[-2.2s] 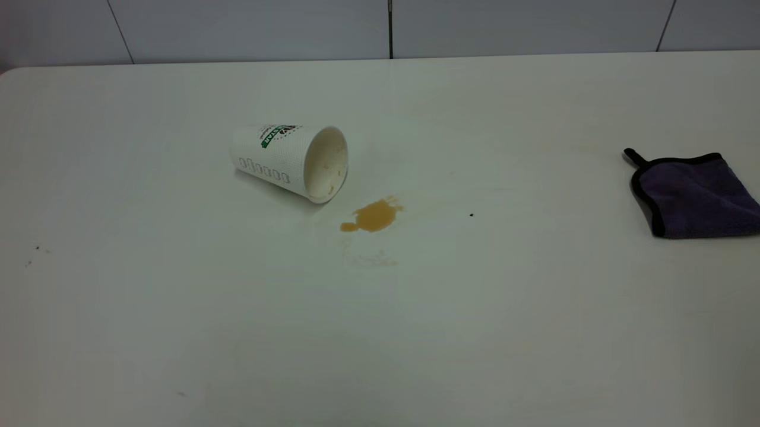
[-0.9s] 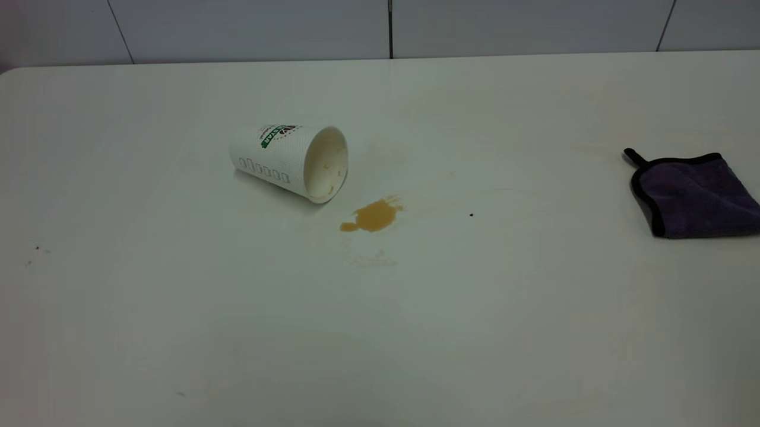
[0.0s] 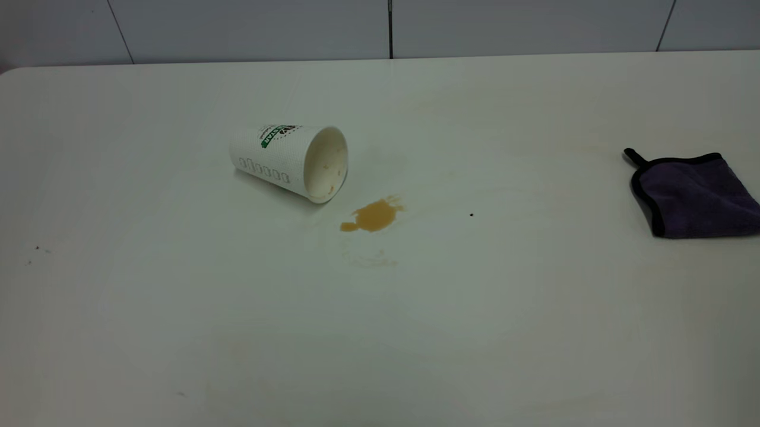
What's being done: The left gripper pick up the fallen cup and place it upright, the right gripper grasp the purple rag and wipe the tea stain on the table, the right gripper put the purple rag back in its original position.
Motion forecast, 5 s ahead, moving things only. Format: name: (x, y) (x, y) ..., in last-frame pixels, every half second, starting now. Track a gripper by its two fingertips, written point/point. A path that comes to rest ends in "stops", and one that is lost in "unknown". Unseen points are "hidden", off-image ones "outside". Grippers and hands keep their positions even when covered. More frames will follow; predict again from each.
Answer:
white paper cup: (291, 163) (291, 163) (291, 163) (291, 162) (290, 162) (290, 161) (284, 143) (276, 108) (272, 88) (280, 111) (284, 123)
robot's left gripper: outside outside outside (224, 17)/(285, 52) (296, 73)/(340, 114) (300, 107)/(335, 148) (280, 105)/(299, 126) (274, 43)/(274, 43) (242, 35)/(242, 35) (242, 68)/(242, 68) (244, 85)/(251, 85)

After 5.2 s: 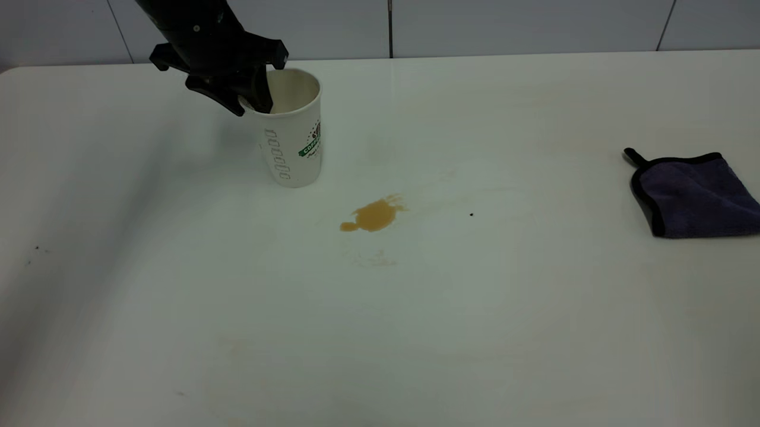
robot's left gripper: (236, 85)/(259, 86) outside outside outside stops

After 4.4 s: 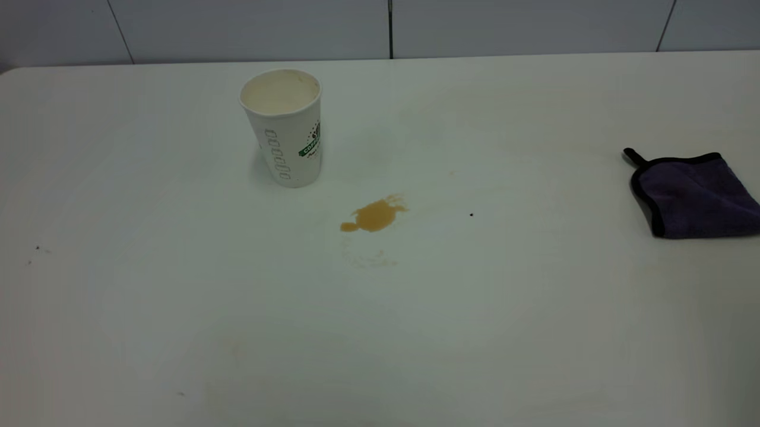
purple rag with black trim: (697, 197) (697, 197) (697, 197) (697, 197) (697, 197) (686, 197) (555, 206) (444, 208) (404, 208) (368, 228) (379, 214)
robot's right gripper: outside outside (748, 124)/outside (642, 161)/(698, 153) (651, 193)/(702, 182) (664, 200)/(682, 197) (529, 203)/(534, 203) (419, 208)/(424, 207) (387, 197)/(392, 196) (339, 230)/(345, 229) (351, 209)/(356, 209)

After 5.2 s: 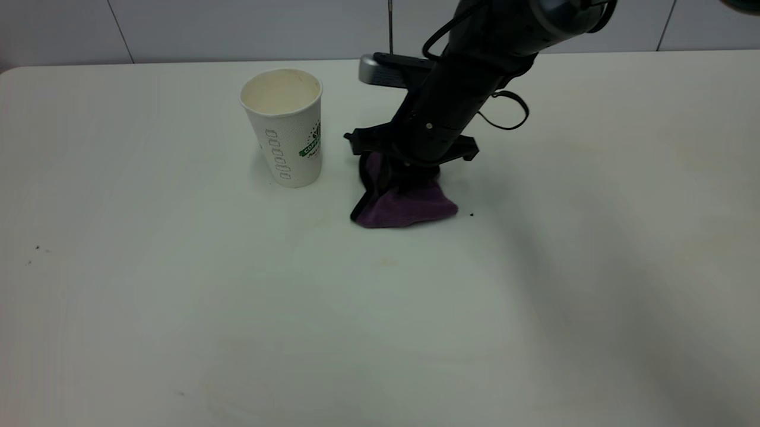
purple rag with black trim: (401, 195) (498, 195) (595, 195) (650, 196) stops
robot's right gripper: (386, 189)/(392, 189) (523, 179)/(528, 180) (615, 189)/(637, 191) (629, 121)/(689, 121) outside outside stops

